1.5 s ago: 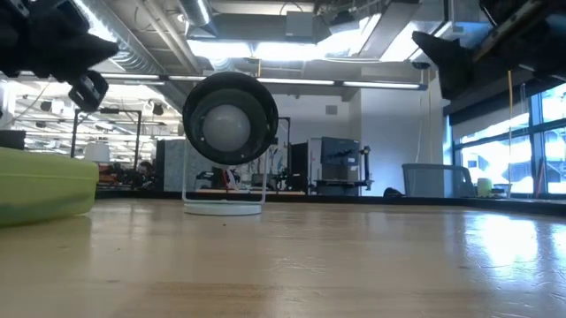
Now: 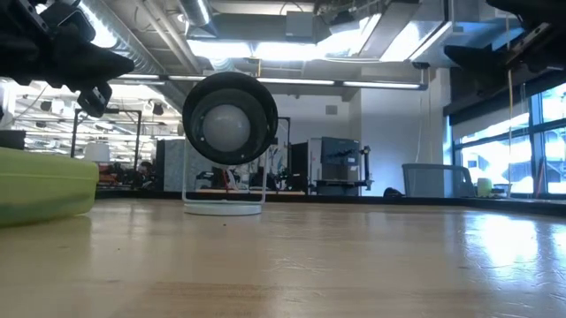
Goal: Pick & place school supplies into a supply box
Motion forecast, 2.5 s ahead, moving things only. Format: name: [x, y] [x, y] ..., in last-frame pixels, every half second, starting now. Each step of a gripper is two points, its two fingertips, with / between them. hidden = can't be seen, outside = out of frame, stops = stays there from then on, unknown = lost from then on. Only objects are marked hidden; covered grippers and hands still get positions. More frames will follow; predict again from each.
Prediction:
robot's right gripper: outside/[444, 44] [507, 13]/[461, 58] [454, 74]/[452, 92] stops

